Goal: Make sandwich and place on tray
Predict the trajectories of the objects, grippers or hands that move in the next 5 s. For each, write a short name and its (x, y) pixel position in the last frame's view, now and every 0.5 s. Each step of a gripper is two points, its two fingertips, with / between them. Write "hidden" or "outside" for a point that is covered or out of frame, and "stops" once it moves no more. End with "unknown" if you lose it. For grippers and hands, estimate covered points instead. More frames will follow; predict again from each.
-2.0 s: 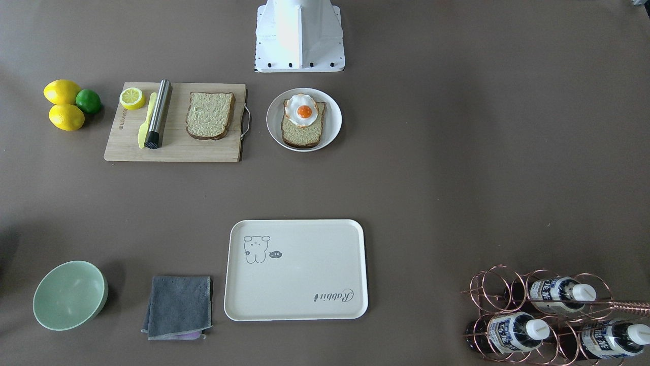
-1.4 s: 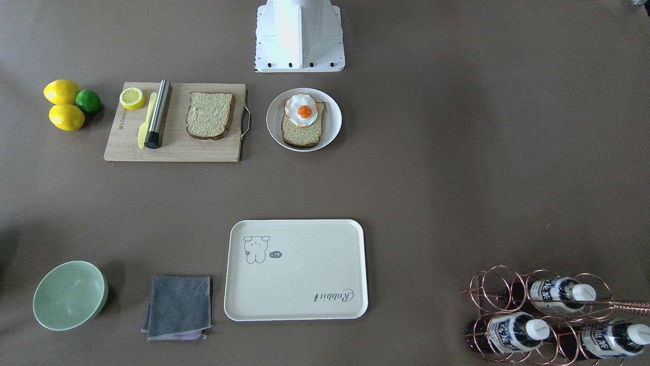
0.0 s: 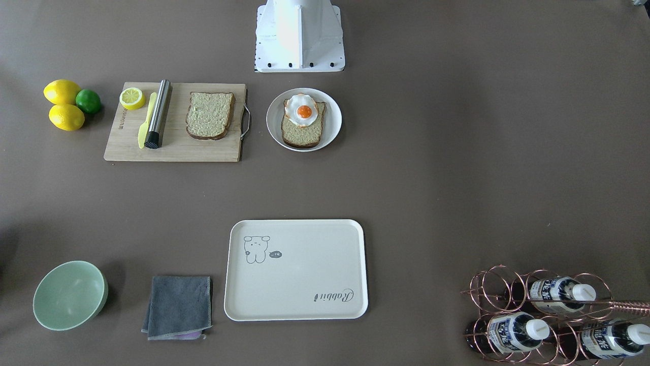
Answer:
robot's left gripper: outside outside outside outside outside outside outside outside outside outside/(641, 142) (632, 176)/(579, 161)

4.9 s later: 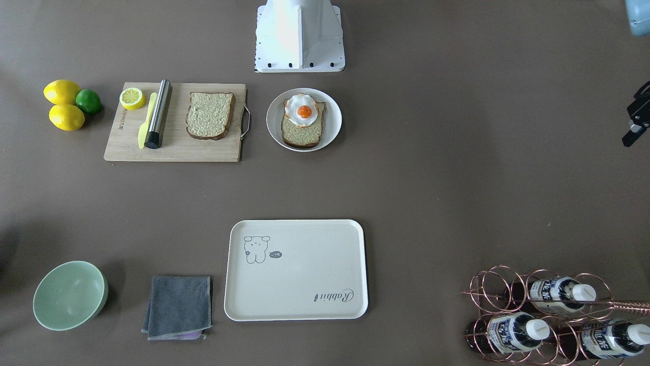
robot's left gripper: (645, 175)/(590, 157) (581, 169)/(535, 158) (532, 163)/(491, 150) (485, 159)/(447, 149) (450, 152)/(413, 144) (425, 145)/(390, 138) stops
robot's right gripper: outside outside outside (35, 159)/outside (130, 152)/(95, 169) (169, 135)/(139, 145) (199, 123)/(170, 133) (203, 112)/(174, 122) (206, 106)/(178, 116) stops

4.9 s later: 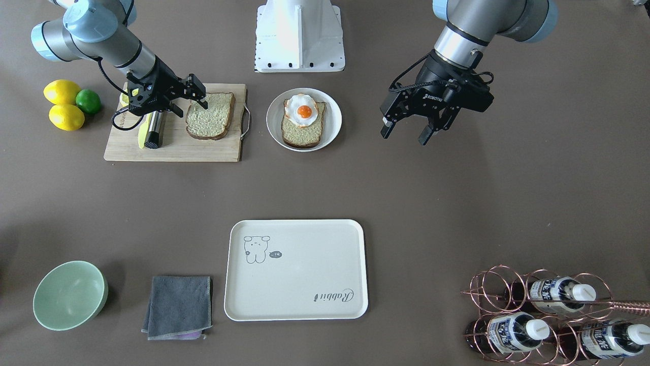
plain bread slice: (210, 115) (212, 115) (214, 115) (211, 109) (224, 103) (254, 100) (274, 100) (287, 102) (299, 105) (305, 109) (307, 115)
robot's right gripper: (207, 107)/(183, 115) (202, 111)/(189, 115) (195, 114)/(194, 114) (187, 103)/(186, 103) (202, 97)/(201, 97) (233, 96)/(233, 97) (268, 87)/(268, 87) (280, 88)/(280, 88) (286, 94)/(285, 94) (289, 103)/(289, 103) (289, 106)/(286, 107)

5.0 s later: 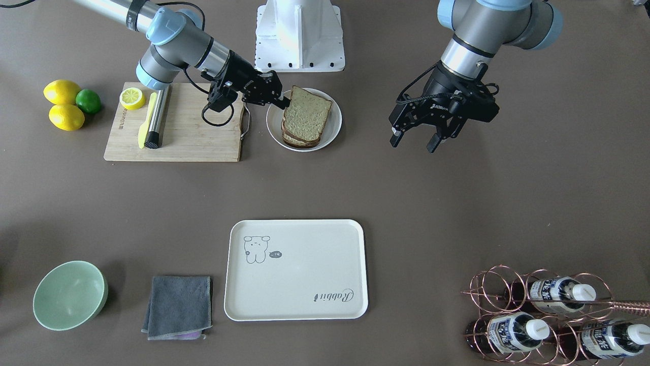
robot's left gripper: (429, 152)/(395, 146) (428, 151)/(393, 145) (418, 147)/(385, 140) (391, 136)/(359, 128) (372, 129)/(342, 121) (369, 128)/(338, 120) (362, 123)/(333, 116) (361, 124)/(332, 117) (357, 124)/(329, 117) (353, 123)/(328, 116) (350, 125)/(335, 121)
robot's right gripper: (289, 106)/(286, 107) (291, 100)/(274, 111) (263, 112)/(242, 125) (218, 141)/(193, 151) (175, 160)/(143, 171) (99, 173)/(60, 189) (63, 181)/(22, 196) (36, 186)/outside (16, 179)/outside outside outside

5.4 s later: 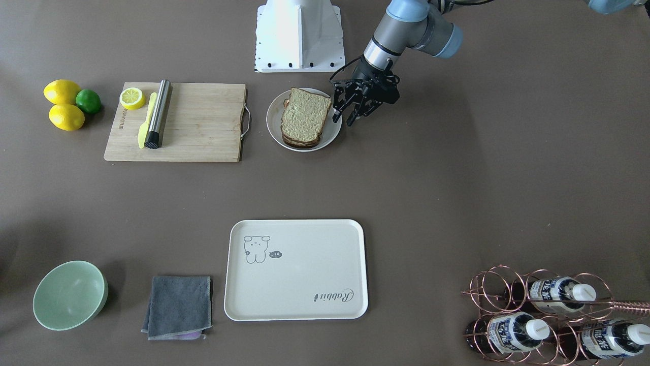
plain bread slice: (307, 115) (307, 115) (307, 115) (307, 115) (306, 115) (303, 116) (301, 130) (300, 153) (299, 175) (299, 202) (298, 232)
round white plate: (304, 120) (304, 120) (304, 120) (304, 120) (303, 120) (301, 121) (300, 135) (299, 156) (298, 178) (298, 204) (297, 233)
brown-crusted bread slice: (303, 123) (303, 123) (303, 123) (303, 123) (302, 123) (300, 125) (298, 138) (298, 160) (297, 181) (297, 208) (295, 238)
robot's left gripper: (349, 125)/(335, 122) (348, 124)/(335, 120) (344, 121)/(334, 118) (343, 122)/(334, 119) (339, 121)/(337, 121) (337, 122)/(336, 122) (339, 129)/(338, 129) (339, 146)/(338, 146) (342, 171)/(341, 171) (341, 194)/(340, 194) (336, 219)/(335, 220)

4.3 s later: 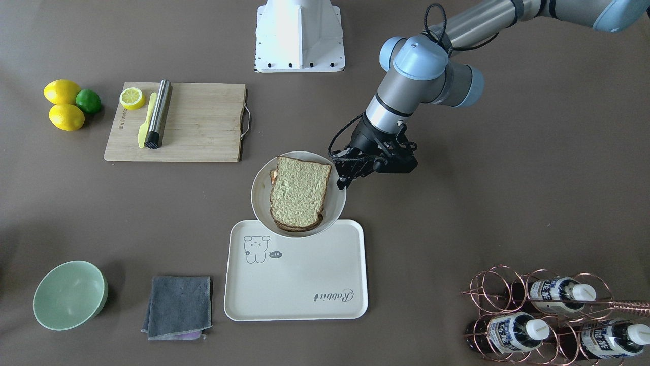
plain bread slice: (300, 192) (299, 222) (298, 249) (299, 250) (300, 251) (300, 253) (298, 257) stops
round white plate: (299, 194) (298, 224) (297, 250) (298, 252) (299, 253) (300, 255) (299, 258) stops
brown-crusted bread slice: (298, 198) (296, 228) (295, 255) (296, 256) (297, 257) (298, 259) (296, 262) stops
robot's left gripper: (342, 188)/(341, 188) (337, 212)/(336, 212) (336, 228)/(335, 228) (338, 230)/(337, 231) (338, 231)/(338, 232) (336, 230)/(336, 231) (334, 234)/(333, 235) (338, 233)/(330, 238) (361, 235)/(332, 247) (386, 230)/(353, 236) (429, 224)/(395, 227)

